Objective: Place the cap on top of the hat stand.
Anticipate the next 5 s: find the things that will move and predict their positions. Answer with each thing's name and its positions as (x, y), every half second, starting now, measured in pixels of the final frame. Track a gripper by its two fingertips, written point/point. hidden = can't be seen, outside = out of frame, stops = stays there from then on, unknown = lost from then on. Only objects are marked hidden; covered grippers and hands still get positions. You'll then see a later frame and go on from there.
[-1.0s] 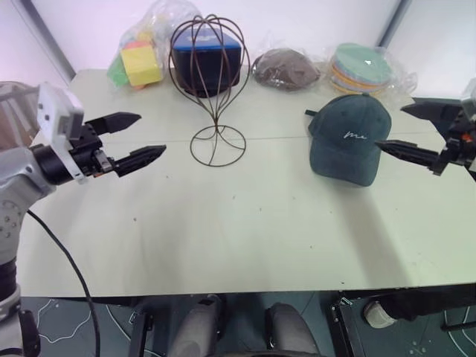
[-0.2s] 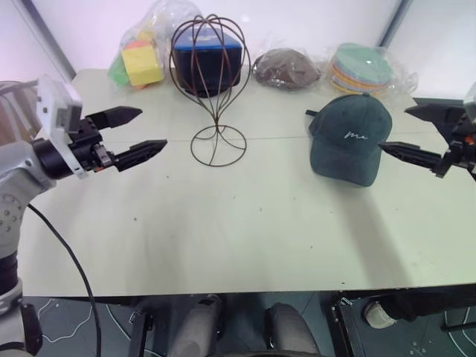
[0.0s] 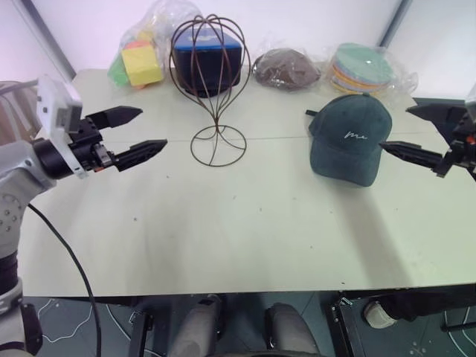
dark green baseball cap: (350, 138) (350, 138) (350, 138) (350, 138) (350, 138) (350, 139) (350, 139) (351, 139) (349, 134) (346, 129) (349, 98)
left gripper: (143, 111)/(167, 141) (152, 114)/(176, 143) (170, 132)/(194, 158) (183, 146)/(207, 172) (182, 150)/(208, 176) (178, 152)/(205, 177) (175, 152)/(202, 178) (173, 153)/(200, 178) (172, 152)/(199, 177) (171, 149)/(199, 175) (165, 142)/(193, 167)
right gripper: (406, 110)/(379, 144) (396, 115)/(368, 152) (389, 130)/(358, 167) (383, 167)/(355, 199) (370, 171)/(345, 199) (373, 167)/(350, 190) (379, 161)/(356, 179) (386, 157)/(363, 170) (375, 166)/(370, 169) (375, 159)/(371, 163) (382, 132)/(378, 136)

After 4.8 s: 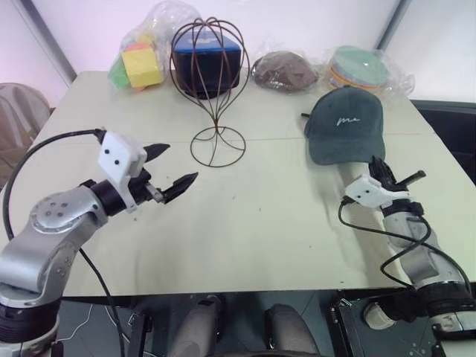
dark green baseball cap: (345, 126) (356, 42) (311, 1) (259, 5) (207, 8) (198, 18) (204, 36) (202, 56) (203, 69) (206, 77) (205, 77)
left gripper: (170, 145)/(199, 173) (153, 135)/(183, 157) (140, 126)/(170, 144) (143, 126)/(173, 144) (147, 126)/(177, 143) stops
right gripper: (374, 155)/(370, 159) (397, 84)/(392, 89) (356, 30)/(351, 34) (308, 34)/(303, 39) (260, 38)/(256, 44) (246, 54)/(243, 60) (252, 74)/(248, 79) (249, 92)/(246, 97) (253, 107)/(246, 119) (263, 120)/(250, 143) (274, 124)/(260, 153)

